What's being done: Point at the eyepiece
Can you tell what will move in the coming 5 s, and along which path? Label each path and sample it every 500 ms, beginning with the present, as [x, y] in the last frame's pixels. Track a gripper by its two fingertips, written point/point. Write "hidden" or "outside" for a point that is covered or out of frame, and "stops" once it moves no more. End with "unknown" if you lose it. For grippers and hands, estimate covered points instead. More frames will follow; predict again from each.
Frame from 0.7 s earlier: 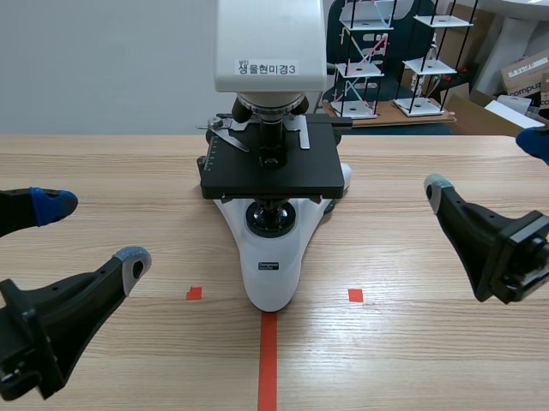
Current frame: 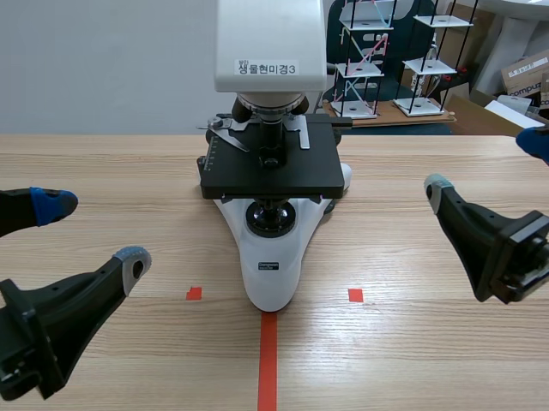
robot's right gripper: [449, 183]/[540, 139] [516, 77]/[516, 76] outside outside outside outside outside stops

